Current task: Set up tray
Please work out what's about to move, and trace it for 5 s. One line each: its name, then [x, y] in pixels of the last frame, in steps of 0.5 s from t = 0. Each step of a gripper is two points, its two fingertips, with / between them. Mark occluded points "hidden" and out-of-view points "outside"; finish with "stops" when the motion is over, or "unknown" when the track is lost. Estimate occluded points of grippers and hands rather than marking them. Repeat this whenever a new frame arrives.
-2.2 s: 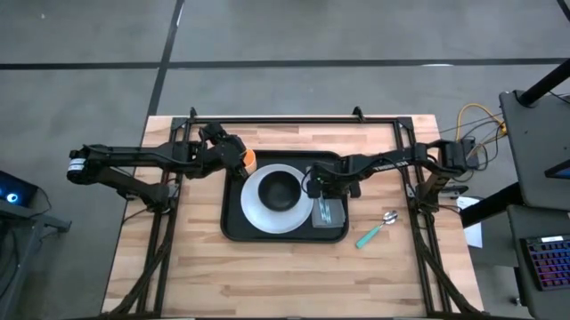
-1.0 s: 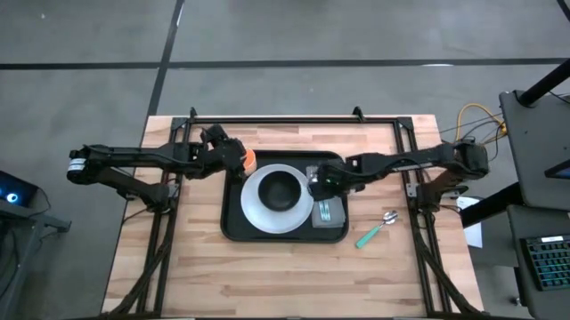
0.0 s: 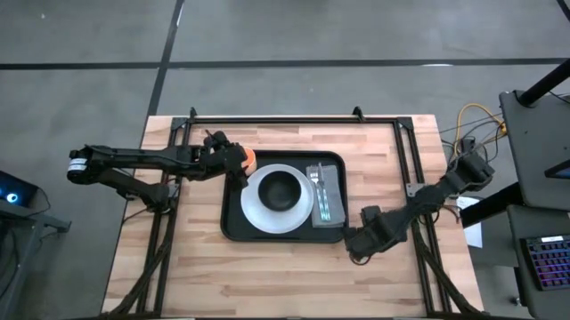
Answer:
robot's right gripper: [365, 237]/[373, 236] [367, 238]/[376, 239] [373, 226]/[382, 229] [353, 234]/[360, 237] [374, 230]/[381, 233] [379, 240]/[386, 243] [388, 236]/[395, 239] [389, 231]/[395, 234] [381, 219]/[387, 221] [372, 213]/[378, 215] [359, 215]/[363, 216]

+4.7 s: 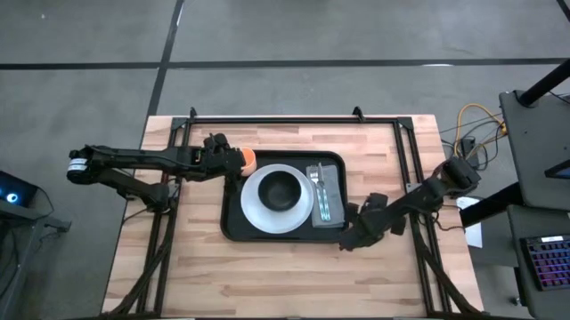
spoon with teal handle: hidden hidden hidden hidden hidden [352, 194] [336, 184] [333, 188] [330, 191] stops
robot's left gripper: [237, 153]/[242, 168] [237, 153]/[242, 168] [235, 154]/[240, 169] [234, 154]/[239, 169] [234, 154]/[240, 169] [238, 165]/[240, 181] [236, 167]/[238, 182] [236, 167]/[240, 182] [235, 167]/[239, 182] [235, 166]/[239, 181] [224, 153]/[228, 169]
robot's right gripper: [372, 213]/[378, 214] [360, 216]/[365, 218] [361, 217]/[369, 220] [360, 217]/[367, 219] [365, 213]/[366, 214] [353, 188]/[354, 188] [336, 178]/[337, 178] [330, 186]/[331, 186] [327, 188]/[331, 188] [328, 183]/[336, 181] [341, 196]/[347, 190]

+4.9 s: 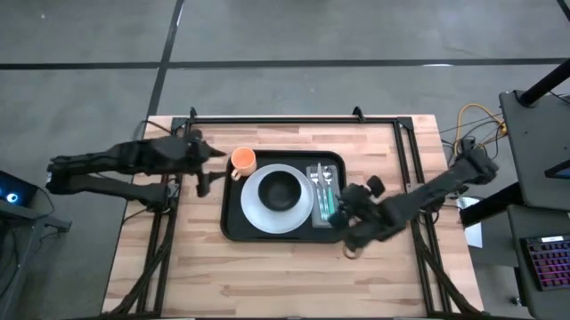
robot's left gripper: [228, 156]/[232, 172] [220, 151]/[223, 167] [217, 185]/[208, 202] [222, 175]/[217, 191] [220, 189]/[212, 204] [219, 202]/[209, 216] [219, 204]/[208, 219] [219, 204]/[209, 219] [222, 206]/[213, 221] [227, 210]/[219, 224] [232, 213]/[224, 227]
robot's right gripper: [335, 192]/[342, 187] [372, 205]/[375, 199] [389, 246]/[386, 238] [403, 253]/[398, 247] [403, 252]/[399, 246] [404, 252]/[400, 245] [429, 253]/[423, 248] [452, 254]/[444, 250] [442, 263]/[435, 260] [437, 275]/[432, 273] [440, 277]/[434, 275]

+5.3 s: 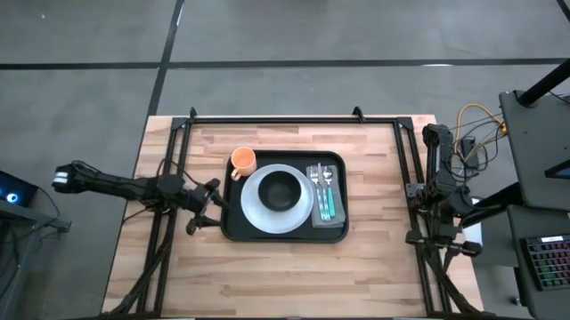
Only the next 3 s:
robot's left gripper: [233, 211]/[227, 225] [233, 188]/[234, 203] [227, 181]/[227, 197] [227, 181]/[227, 196] [228, 182]/[229, 197] [230, 184]/[231, 200] [232, 187]/[232, 202]
robot's right gripper: [443, 276]/[437, 274] [440, 277]/[434, 275] [440, 277]/[435, 275] [435, 275]/[429, 273] [381, 219]/[380, 215] [380, 207]/[380, 203] [380, 208]/[380, 203]

